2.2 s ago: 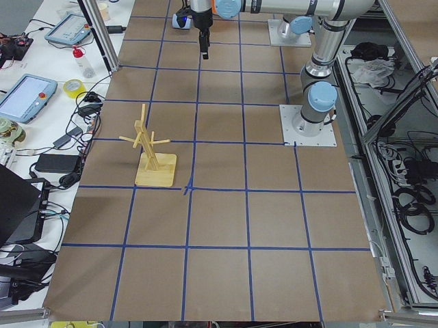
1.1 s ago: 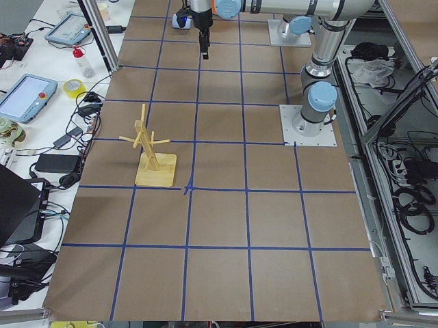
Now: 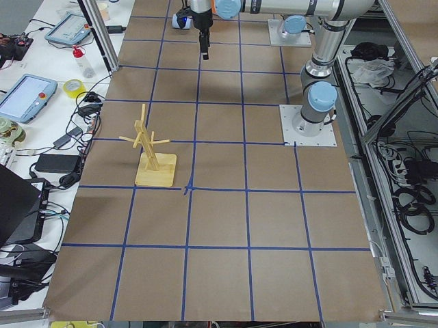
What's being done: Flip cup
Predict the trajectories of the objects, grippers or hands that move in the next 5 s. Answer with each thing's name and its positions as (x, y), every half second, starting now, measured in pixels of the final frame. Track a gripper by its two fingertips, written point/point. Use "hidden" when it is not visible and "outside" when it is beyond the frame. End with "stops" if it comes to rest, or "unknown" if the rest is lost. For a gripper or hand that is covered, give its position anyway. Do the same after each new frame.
light blue cup: (181, 22) (181, 22) (181, 22) (181, 22) (181, 22) (180, 20) (178, 17) (176, 15) (174, 25) (175, 41) (178, 56)
robot's right gripper: (191, 1)/outside (185, 15)/(190, 6) (186, 22)/(191, 14) (185, 25)/(190, 17) (182, 28)/(187, 20) (180, 28)/(184, 21) (177, 23)/(180, 17) (175, 24)/(175, 17) (176, 35)/(172, 27) (182, 46)/(171, 38) (187, 65)/(174, 58)

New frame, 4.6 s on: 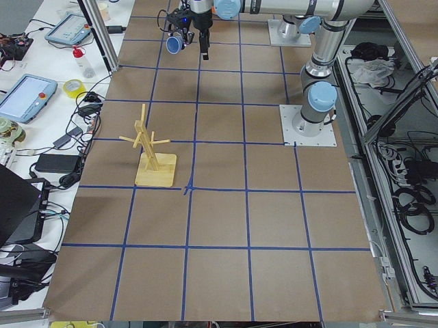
light blue cup: (175, 44) (179, 58) (181, 69) (180, 74) (179, 78) stops
robot's left gripper: (206, 60)/(207, 49) (206, 60)/(207, 49) (206, 60)/(207, 49) (206, 60)/(207, 49) (206, 60)/(207, 49) (206, 60)/(207, 49) (206, 60)/(207, 49) (206, 60)/(207, 49) (206, 60)/(207, 49) (205, 61)/(206, 50) (193, 69)/(194, 56)
robot's right gripper: (183, 49)/(172, 41) (187, 67)/(175, 61) (190, 73)/(177, 68) (192, 77)/(179, 71) (195, 79)/(180, 73) (190, 72)/(175, 65) (183, 54)/(169, 44) (180, 31)/(169, 19) (187, 4)/outside (197, 4)/outside (203, 12)/(204, 2)

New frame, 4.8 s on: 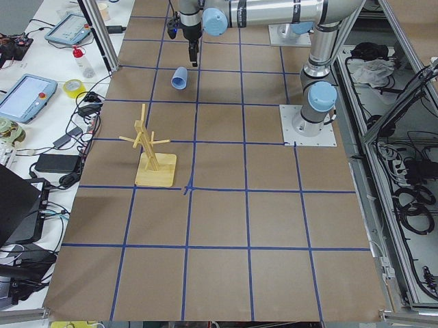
light blue cup: (179, 78) (179, 78) (179, 78) (179, 78) (176, 74) (172, 69) (170, 78) (168, 92) (166, 106) (166, 110) (166, 110)
robot's left gripper: (197, 65)/(198, 52) (187, 78)/(188, 64) (183, 83)/(183, 68) (181, 80)/(180, 65) (180, 71)/(179, 62) (175, 64)/(175, 63) (161, 77)/(161, 76) (162, 96)/(163, 95) (167, 100)/(167, 100) (166, 103)/(169, 96) (167, 80)/(172, 68)
robot's right gripper: (202, 11)/(204, 1) (203, 10)/(205, 1) (204, 9)/(206, 1) (203, 9)/outside (205, 9)/outside (206, 1)/outside outside outside outside stops

